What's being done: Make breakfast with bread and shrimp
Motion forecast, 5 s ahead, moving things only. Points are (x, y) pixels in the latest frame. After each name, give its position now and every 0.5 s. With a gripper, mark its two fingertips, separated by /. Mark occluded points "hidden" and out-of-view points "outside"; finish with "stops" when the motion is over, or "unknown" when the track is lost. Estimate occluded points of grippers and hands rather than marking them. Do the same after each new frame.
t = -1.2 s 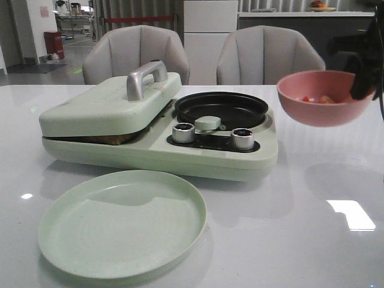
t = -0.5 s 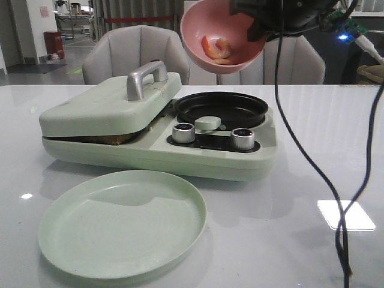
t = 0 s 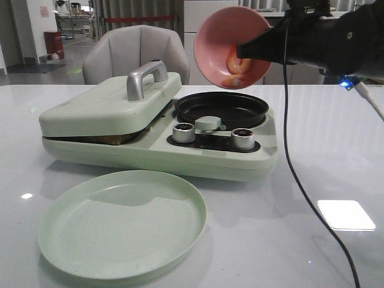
pink bowl: (233, 47) (227, 60) (221, 53) (221, 48) (223, 42) (236, 46) (305, 84) (339, 119) (334, 148) stops
orange shrimp: (238, 61) (228, 84) (227, 87) (225, 91) (230, 113) stops
orange shrimp: (233, 82) (233, 105) (228, 118) stops
robot's right gripper: (262, 40)/(272, 39) (250, 29)/(259, 21) (235, 17)/(242, 6) (234, 16)/(240, 5) (246, 27)/(256, 22) (266, 38)/(277, 39) (366, 72)/(379, 73) (370, 138)/(383, 140) (359, 139)/outside (359, 29)/outside outside

